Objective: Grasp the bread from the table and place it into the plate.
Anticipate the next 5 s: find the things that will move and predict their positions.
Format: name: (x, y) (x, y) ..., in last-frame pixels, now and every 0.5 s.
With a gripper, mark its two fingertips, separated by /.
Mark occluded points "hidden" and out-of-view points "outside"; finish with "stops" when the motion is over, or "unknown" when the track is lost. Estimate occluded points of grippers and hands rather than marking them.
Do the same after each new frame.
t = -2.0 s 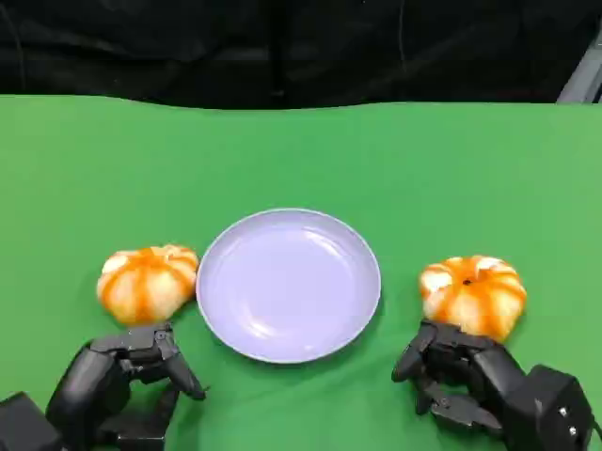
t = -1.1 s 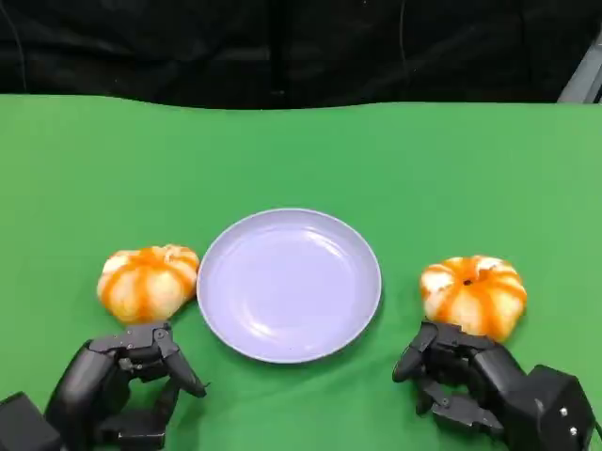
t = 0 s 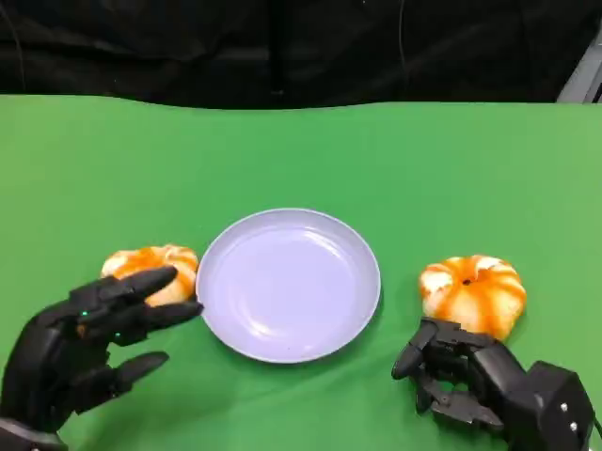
orange striped bread bun: (148, 285) (148, 285) (148, 285) (148, 285) (148, 285) (148, 285) (148, 285) (148, 284) (149, 283) (148, 283) (137, 274)
left gripper: (167, 356)/(175, 272) (140, 303)/(130, 207) (150, 324)/(154, 227) (166, 344)/(181, 245) (167, 334)/(182, 243) (158, 323)/(167, 253) (159, 321)/(170, 255) (159, 319)/(170, 258) (155, 319)/(167, 262) (150, 324)/(158, 267) (141, 319)/(144, 259)

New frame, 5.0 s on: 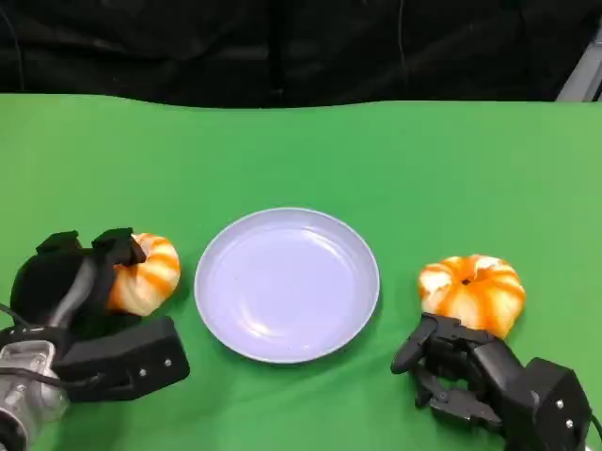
orange striped bread bun: (137, 274) (142, 254) (168, 229) (203, 244) (254, 271) (293, 290) (288, 268) (287, 275) (311, 306) stops
left gripper: (141, 319)/(144, 259) (145, 300)/(150, 240) (168, 280)/(179, 218) (201, 296)/(216, 233) (243, 317)/(269, 260) (276, 334)/(309, 279) (274, 308)/(307, 255) (266, 308)/(301, 256) (281, 309)/(300, 225) (280, 312)/(299, 210) (260, 277)/(252, 163)

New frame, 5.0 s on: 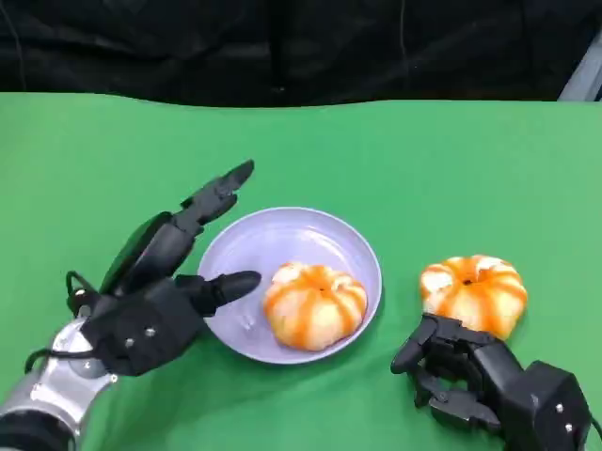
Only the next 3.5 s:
left gripper: (260, 277)/(252, 163) (220, 274)/(207, 163) (170, 284)/(155, 186) (155, 297)/(139, 212) (165, 319)/(160, 249) (157, 327)/(171, 280) (150, 336)/(181, 309) (148, 350)/(181, 335)

